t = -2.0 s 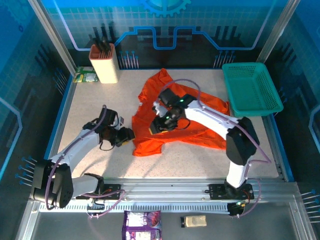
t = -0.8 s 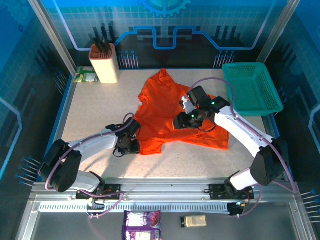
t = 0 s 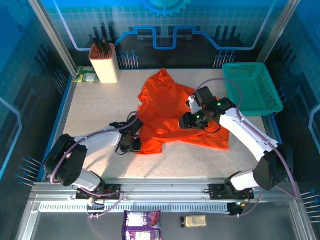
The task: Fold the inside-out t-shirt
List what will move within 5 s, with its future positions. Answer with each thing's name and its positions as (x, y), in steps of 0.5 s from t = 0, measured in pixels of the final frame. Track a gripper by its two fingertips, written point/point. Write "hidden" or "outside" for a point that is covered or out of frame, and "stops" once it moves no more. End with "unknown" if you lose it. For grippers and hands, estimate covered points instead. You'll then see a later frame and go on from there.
orange t-shirt: (175, 116) (174, 115) (174, 115) (174, 115) (174, 115) (174, 115) (174, 115) (172, 106) (170, 92) (181, 84) (183, 85)
robot's left gripper: (135, 150)/(137, 150) (131, 145)/(131, 145) (130, 145)/(130, 145) (130, 145)/(130, 145) (130, 145)/(130, 145) (130, 145)/(130, 145) (130, 145)/(130, 145) (123, 115)/(123, 115) (114, 83)/(114, 83) (84, 47)/(84, 47) (75, 29)/(75, 29)
robot's right gripper: (181, 126)/(188, 126) (218, 138)/(225, 141) (220, 140)/(227, 144) (221, 140)/(225, 142) (222, 138)/(226, 140) (222, 140)/(226, 142) (223, 142)/(223, 142) (231, 109)/(231, 109) (279, 54)/(280, 54) (254, 62)/(254, 62) (261, 54)/(261, 54)

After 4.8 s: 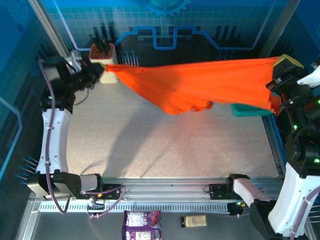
orange t-shirt: (199, 83) (159, 86) (173, 98) (172, 109) (168, 128) (171, 125) stops
robot's left gripper: (104, 66)/(104, 66) (79, 42)/(79, 42) (67, 55)/(67, 55) (61, 34)/(61, 34) (121, 70)/(121, 70) (129, 70)/(133, 65) (144, 96)/(147, 94) (142, 98)/(147, 92) (142, 96)/(147, 91) (144, 93)/(147, 89) (145, 87)/(147, 84)
robot's right gripper: (281, 55)/(282, 55) (262, 54)/(262, 54) (285, 70)/(286, 71) (288, 54)/(288, 54) (228, 82)/(228, 82) (219, 76)/(224, 78) (182, 84)/(188, 86) (166, 103)/(171, 104) (154, 125)/(160, 126) (147, 141)/(153, 140) (152, 150)/(158, 150)

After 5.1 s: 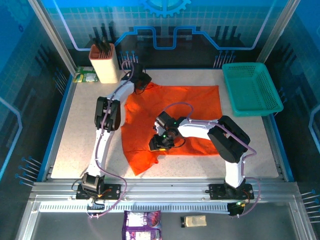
orange t-shirt: (171, 123) (170, 122) (170, 122) (170, 122) (170, 121) (170, 121) (170, 121) (169, 119) stops
robot's left gripper: (146, 83)/(148, 80) (140, 76)/(145, 71) (143, 87)/(148, 81) (146, 75)/(150, 71) (141, 73)/(144, 71) (138, 100)/(139, 99) (133, 107)/(134, 107) (127, 107)/(127, 107) (128, 104)/(131, 102) (130, 130)/(133, 127) (127, 127)/(130, 125)
robot's right gripper: (152, 150)/(158, 150) (151, 150)/(158, 150) (151, 150)/(158, 150) (150, 151)/(157, 150) (157, 117)/(162, 118) (155, 87)/(158, 89) (154, 84)/(157, 86) (157, 83)/(160, 85) (177, 85)/(182, 88) (200, 128)/(206, 131) (208, 129)/(213, 133)

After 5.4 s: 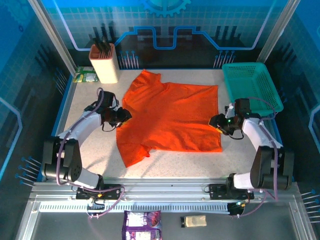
robot's left gripper: (127, 121)/(131, 118) (136, 145)/(141, 142) (134, 162)/(140, 159) (133, 161)/(139, 159) (151, 155)/(151, 155) (154, 160)/(154, 160) (139, 148)/(140, 148) (130, 157)/(130, 157) (130, 151)/(130, 151) (131, 151)/(131, 151) (127, 155)/(131, 153)
robot's right gripper: (210, 124)/(216, 129) (206, 140)/(215, 147) (211, 141)/(221, 149) (213, 139)/(223, 146) (209, 136)/(219, 142) (209, 139)/(220, 145) (214, 144)/(224, 150) (218, 140)/(228, 147) (223, 149)/(229, 154) (225, 152)/(228, 155) (226, 152)/(226, 152)

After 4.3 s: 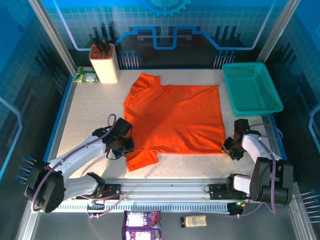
orange t-shirt: (170, 119) (170, 120) (171, 121) (171, 121) (171, 121) (171, 121) (172, 119) (173, 117) (173, 115) (174, 113) (174, 112)
robot's left gripper: (131, 151)/(131, 151) (129, 152)/(130, 151) (126, 167)/(130, 165) (129, 170)/(132, 169) (129, 172)/(132, 171) (131, 167)/(131, 167) (124, 157)/(124, 157) (122, 146)/(122, 146) (134, 122)/(134, 122) (138, 111)/(138, 111) (134, 111)/(134, 111)
robot's right gripper: (224, 151)/(228, 155) (226, 153)/(228, 154) (226, 151)/(226, 151) (226, 151)/(226, 151) (226, 150)/(226, 151) (227, 150)/(227, 150) (228, 150)/(229, 150) (228, 146)/(228, 146) (227, 133)/(227, 133) (225, 126)/(226, 126) (226, 124)/(227, 124)

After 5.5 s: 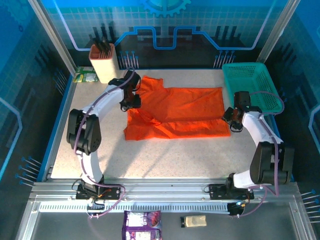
orange t-shirt: (174, 111) (174, 111) (173, 116) (175, 120) (176, 121) (176, 121) (176, 121) (175, 120) (174, 120) (173, 121) (173, 122)
robot's left gripper: (131, 107)/(136, 107) (137, 131)/(137, 131) (128, 142)/(129, 142) (133, 133)/(135, 132) (145, 132)/(153, 128) (158, 115)/(167, 112) (142, 128)/(145, 126) (134, 142)/(135, 141) (131, 143)/(131, 143) (143, 125)/(143, 125) (136, 137)/(136, 137)
robot's right gripper: (225, 119)/(231, 123) (206, 122)/(217, 129) (211, 130)/(221, 138) (207, 132)/(217, 139) (199, 128)/(210, 135) (200, 125)/(212, 131) (174, 127)/(179, 129) (153, 129)/(154, 130) (158, 127)/(159, 127) (196, 121)/(198, 122) (203, 136)/(209, 140)

